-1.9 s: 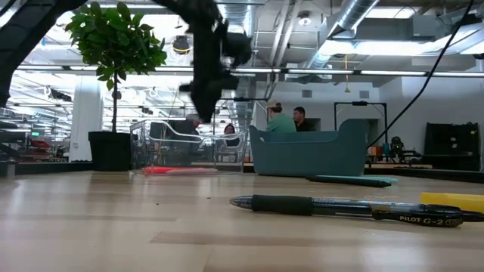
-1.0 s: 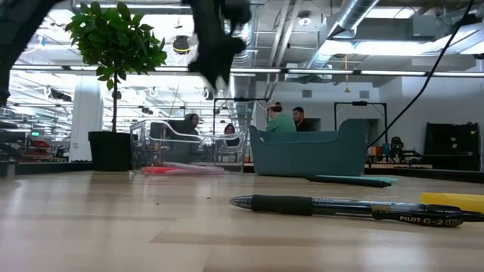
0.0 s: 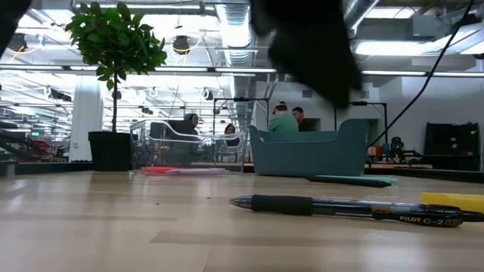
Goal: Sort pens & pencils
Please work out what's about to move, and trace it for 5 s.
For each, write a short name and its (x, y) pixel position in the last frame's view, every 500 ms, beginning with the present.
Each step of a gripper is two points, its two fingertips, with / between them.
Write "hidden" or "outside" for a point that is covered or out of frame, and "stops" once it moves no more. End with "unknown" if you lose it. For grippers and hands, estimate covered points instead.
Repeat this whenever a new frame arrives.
black Pilot G-2 pen: (358, 209) (341, 204) (324, 199) (258, 166) (193, 133) (174, 160) (171, 169) stops
slim black pen: (349, 181) (349, 181) (349, 181) (349, 181) (349, 181) (349, 181) (349, 181) (349, 181) (348, 181) (315, 135) (259, 57)
robot's left gripper: (347, 100)/(361, 81) (297, 230)/(294, 251) (287, 210)/(288, 211) (227, 66)/(228, 66) (183, 107)/(184, 107) (184, 125)/(191, 126) (261, 51)/(267, 41) (316, 101)/(318, 98) (351, 166)/(353, 169) (336, 192)/(336, 193) (272, 62)/(273, 62)

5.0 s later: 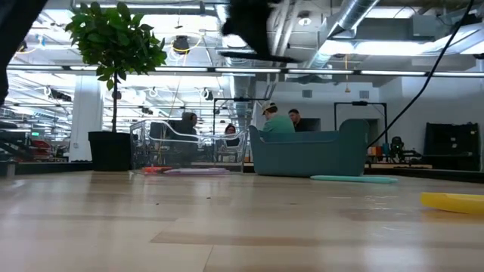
slim black pen: (259, 57) (191, 116) (181, 168) stops
yellow pen: (463, 203) (463, 203) (463, 203) (463, 203) (459, 202) hidden hidden hidden hidden (213, 64) (209, 147)
robot's left gripper: (272, 62)/(273, 62) (192, 110)/(193, 110) (188, 120)/(199, 116) (213, 3)/outside outside outside outside outside outside (227, 45)/(228, 44) (201, 121)/(207, 120)
robot's right gripper: outside (456, 39)/(455, 54) (467, 52)/(459, 69) outside outside outside outside outside outside outside (349, 54)/(354, 68)

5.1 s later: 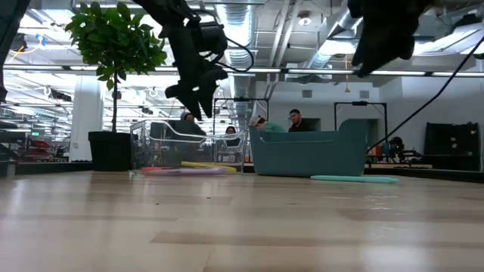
mint green pen: (354, 179) (354, 179) (354, 179) (353, 179) (356, 182) (357, 183) (357, 183) (425, 239) hidden hidden hidden
teal plastic bin: (309, 150) (305, 150) (300, 150) stops
robot's left gripper: (201, 120)/(209, 119) (227, 27)/(237, 8) outside outside outside outside outside outside outside outside outside
robot's right gripper: (354, 66)/(360, 78) (368, 160)/(370, 157) (377, 168)/(376, 166) (393, 188)/(391, 186) (396, 151)/(396, 151) (389, 156)/(385, 159) (376, 192)/(374, 191) (343, 119)/(343, 119) (395, 42)/(390, 47) outside outside

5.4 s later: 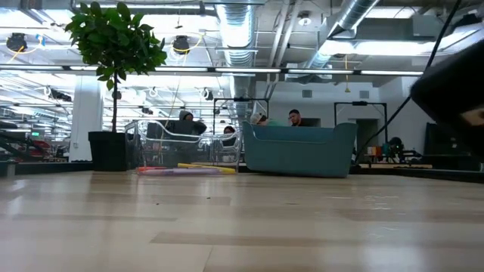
mint green pen: hidden hidden hidden hidden hidden hidden hidden (194, 54) (190, 110) (208, 170) (208, 170)
robot's left gripper: outside outside outside outside outside outside outside (199, 23)/(200, 23) (191, 111)/(192, 111) (197, 98)/(209, 94) outside
robot's right gripper: outside (270, 197)/(268, 194) (236, 128)/(237, 128) outside outside outside outside outside outside outside outside

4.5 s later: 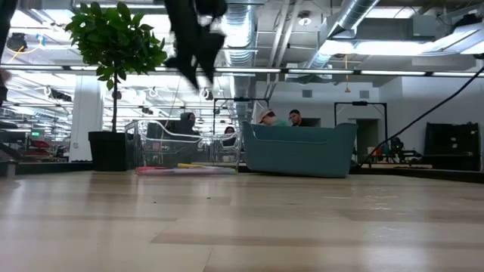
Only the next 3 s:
robot's left gripper: (197, 98)/(209, 94) outside outside (108, 27)/outside (104, 59)/(85, 27) stops
robot's right gripper: outside outside outside/(394, 23) (379, 51)/(374, 70) (374, 64)/(370, 79) stops

